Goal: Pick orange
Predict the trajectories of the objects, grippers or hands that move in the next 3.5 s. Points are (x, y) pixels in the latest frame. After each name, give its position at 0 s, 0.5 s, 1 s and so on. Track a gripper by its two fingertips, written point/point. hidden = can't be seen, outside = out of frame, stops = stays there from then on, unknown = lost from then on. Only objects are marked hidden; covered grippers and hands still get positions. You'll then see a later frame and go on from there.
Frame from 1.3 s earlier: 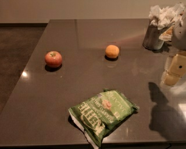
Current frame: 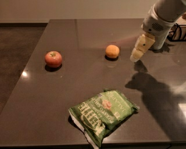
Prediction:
orange: (112, 52) (112, 52) (112, 52) (112, 52) (112, 52) (112, 52) (110, 47) (105, 38)
robot gripper: (133, 61)/(138, 47) (122, 60)/(126, 46) (114, 61)/(118, 47) (108, 64)/(113, 49) (108, 62)/(112, 50) (108, 58)/(111, 50) (107, 53)/(110, 45) (102, 45)/(106, 36)

